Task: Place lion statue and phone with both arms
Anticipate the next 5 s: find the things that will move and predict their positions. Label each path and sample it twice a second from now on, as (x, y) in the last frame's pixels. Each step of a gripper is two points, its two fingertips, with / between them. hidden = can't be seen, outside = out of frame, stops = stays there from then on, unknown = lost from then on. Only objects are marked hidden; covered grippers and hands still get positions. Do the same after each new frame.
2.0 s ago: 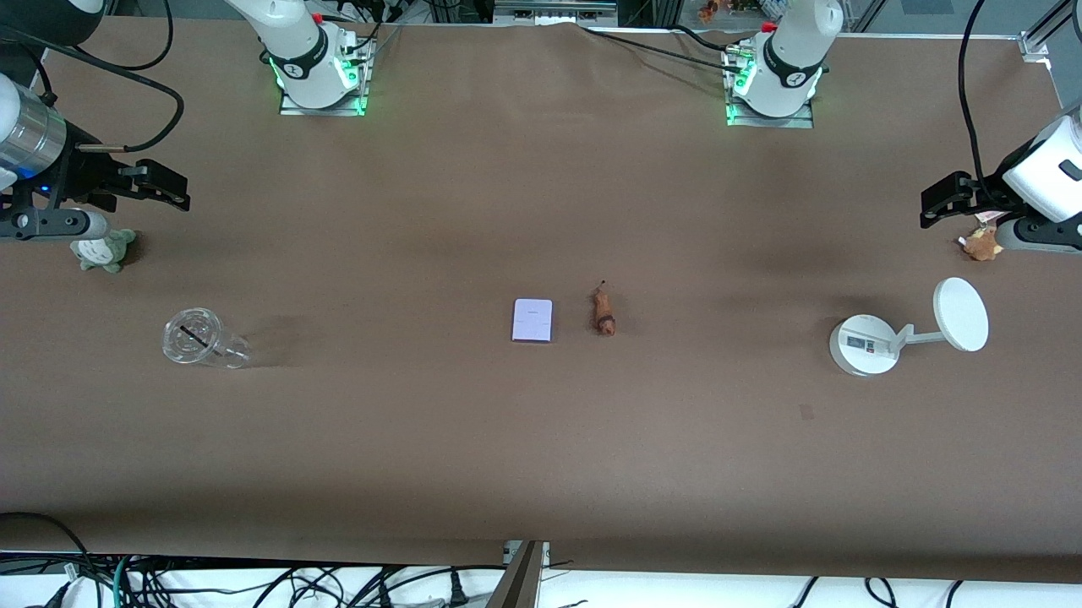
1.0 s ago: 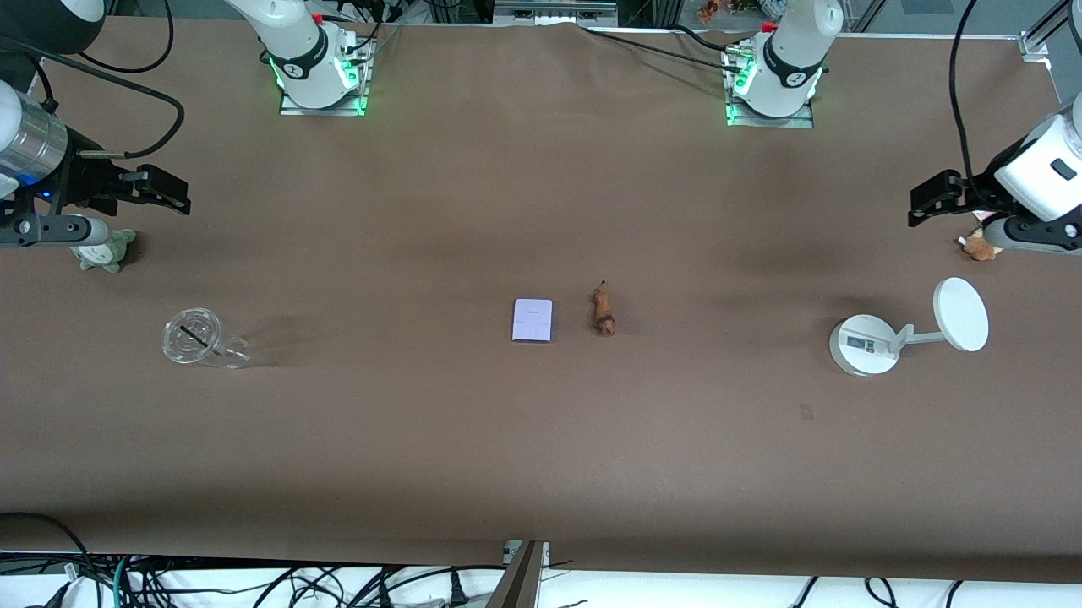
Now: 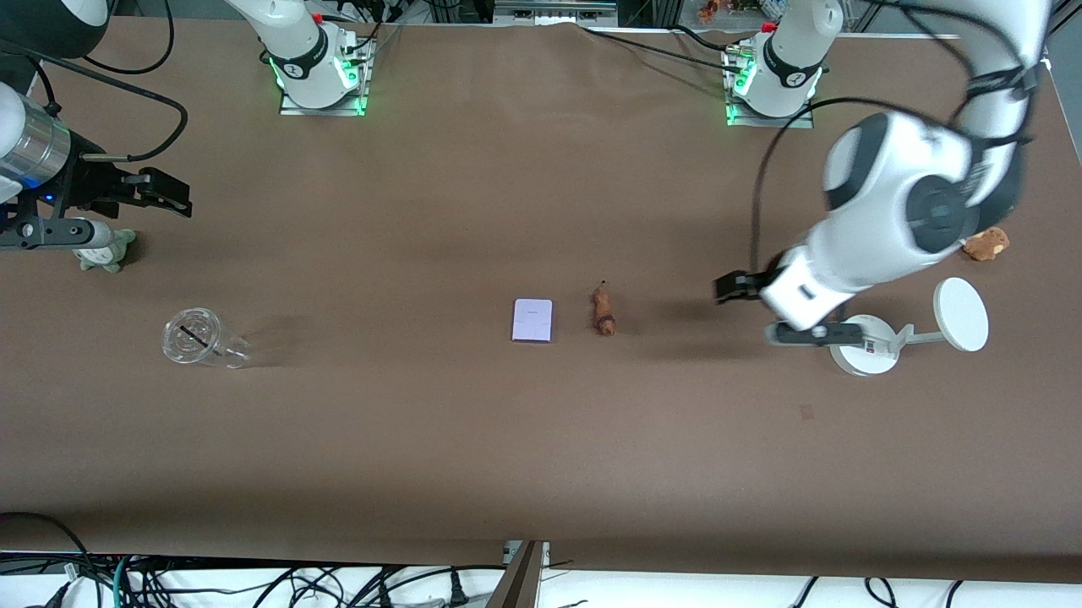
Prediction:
brown lion statue: (604, 311) (604, 311) hidden hidden hidden hidden (798, 339) (792, 338) stops
robot's left gripper: (718, 297)/(770, 298) (603, 303)/(649, 301) (582, 312)/(626, 308) (585, 314)/(618, 310) (601, 318)/(617, 316) (724, 335)/(744, 336) (795, 336)/(814, 338) (786, 338)/(803, 340) (771, 335)/(810, 342) (797, 319)/(848, 328) (874, 284)/(938, 290)
robot's right gripper: (119, 212)/(186, 212) (120, 213)/(186, 212) (119, 213)/(186, 212) (119, 213)/(186, 212) (123, 216)/(188, 216) (162, 220)/(225, 217) (268, 256)/(327, 260) (383, 306)/(435, 314) (450, 337)/(497, 345) (499, 338)/(543, 341) (506, 332)/(550, 332)

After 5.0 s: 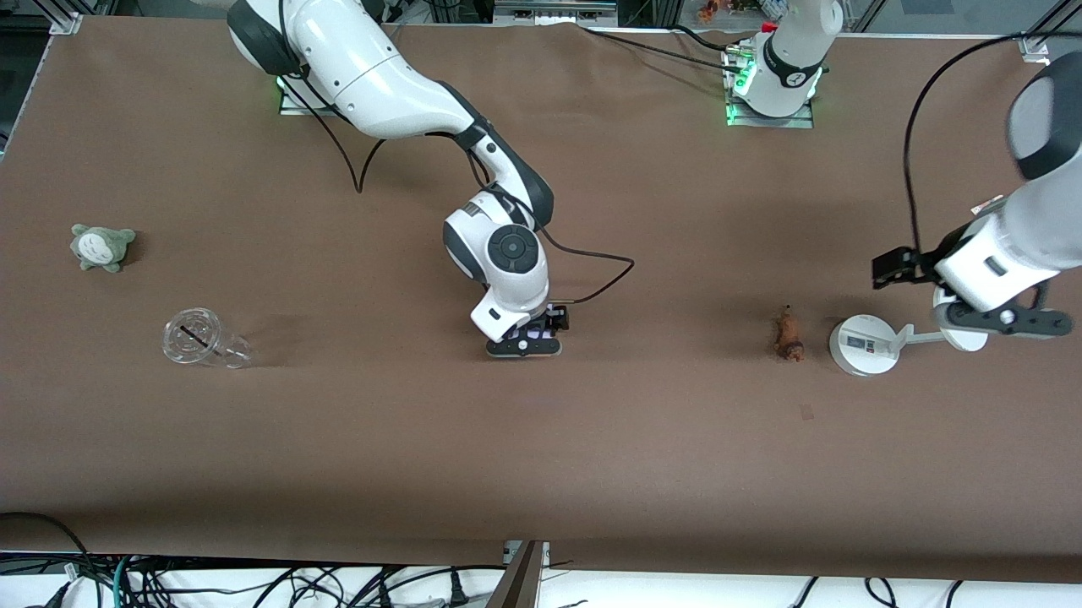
lavender folded phone: (533, 319) (533, 319) (529, 319) (476, 314) (363, 294) (254, 308) (255, 345) (279, 360) (295, 367) stops
robot's left gripper: (880, 279)/(946, 285) (924, 247)/(996, 256) (911, 229)/(983, 237) (905, 224)/(974, 232) stops
robot's right gripper: (507, 331)/(551, 331) (508, 330)/(551, 329) (507, 330)/(545, 330) (463, 325)/(506, 328) (333, 306)/(386, 308) (220, 322)/(273, 322) (232, 359)/(277, 361) (263, 377)/(304, 377) (273, 379)/(313, 379) (278, 372)/(317, 372) (279, 369)/(317, 369)

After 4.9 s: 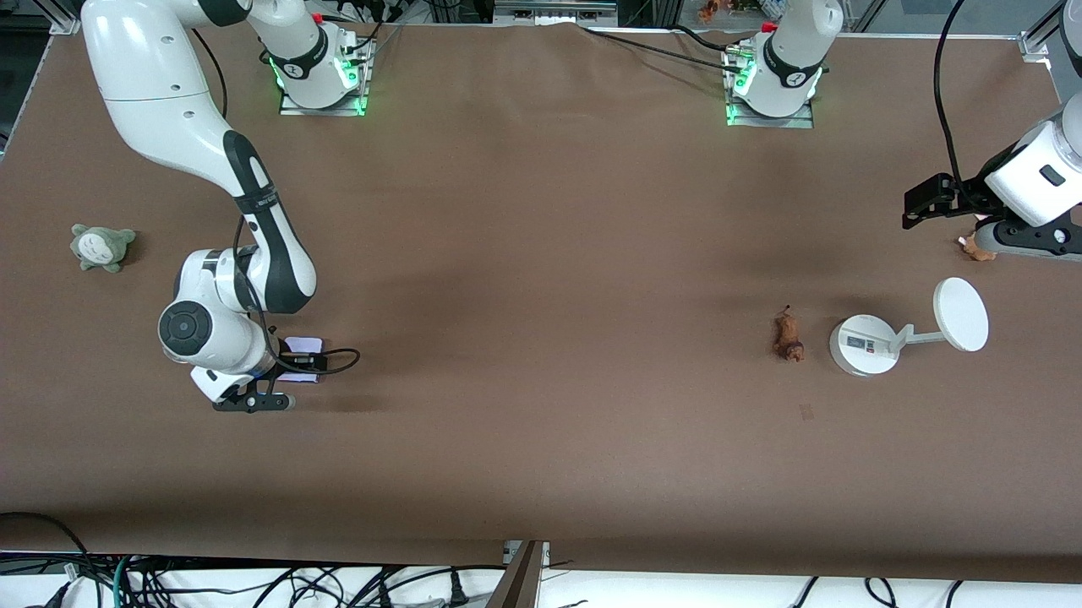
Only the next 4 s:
robot's right gripper: (279, 370)/(317, 369) (279, 368)/(317, 368) (279, 368)/(317, 367) (271, 368)/(315, 367) (235, 343)/(285, 342) (160, 289)/(220, 289) (121, 242)/(186, 241) (125, 228)/(189, 228) (96, 213)/(162, 213)

